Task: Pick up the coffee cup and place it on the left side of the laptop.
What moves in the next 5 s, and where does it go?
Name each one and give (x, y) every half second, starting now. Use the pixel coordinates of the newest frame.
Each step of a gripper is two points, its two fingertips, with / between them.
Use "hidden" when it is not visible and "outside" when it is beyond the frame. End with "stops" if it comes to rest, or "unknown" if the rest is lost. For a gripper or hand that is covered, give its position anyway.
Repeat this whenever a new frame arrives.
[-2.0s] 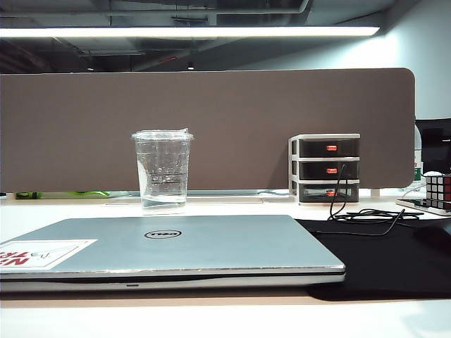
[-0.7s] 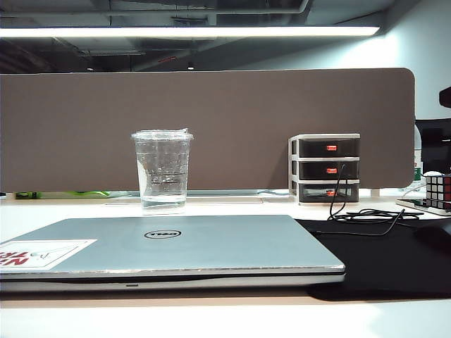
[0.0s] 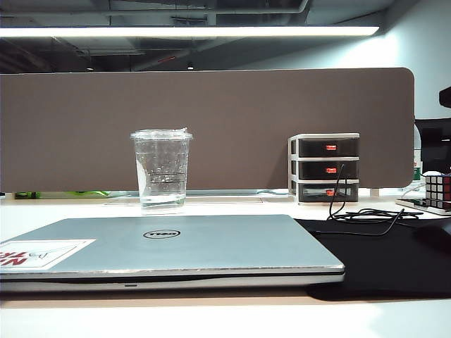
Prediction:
clear plastic cup with lid: (163, 171) (163, 171) (163, 171) (163, 171) (163, 171) (163, 171) (163, 171) (163, 171) (164, 171) (172, 172) (173, 172)
robot's left gripper: outside outside (9, 86)/(50, 61) (31, 101)/(72, 89) (91, 135)/(120, 127) (113, 151)/(138, 145) (128, 168)/(151, 163) (142, 175)/(163, 172) (166, 181)/(187, 179) (179, 172)/(202, 171) (181, 172)/(200, 170)

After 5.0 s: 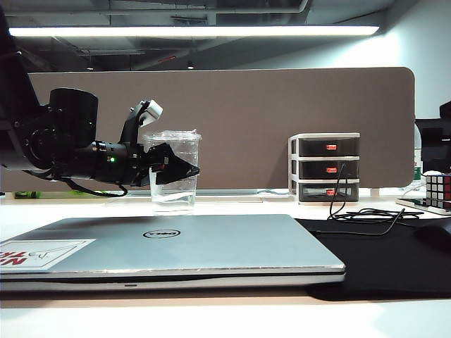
clear plastic cup with lid: (173, 172) (152, 150) (83, 120) (6, 120) (0, 151) hidden hidden (0, 183) stops
robot's left gripper: (181, 172)/(199, 170) (166, 141)/(183, 139) (97, 116)/(118, 114) outside/(24, 102) outside outside outside outside/(4, 171) outside outside outside

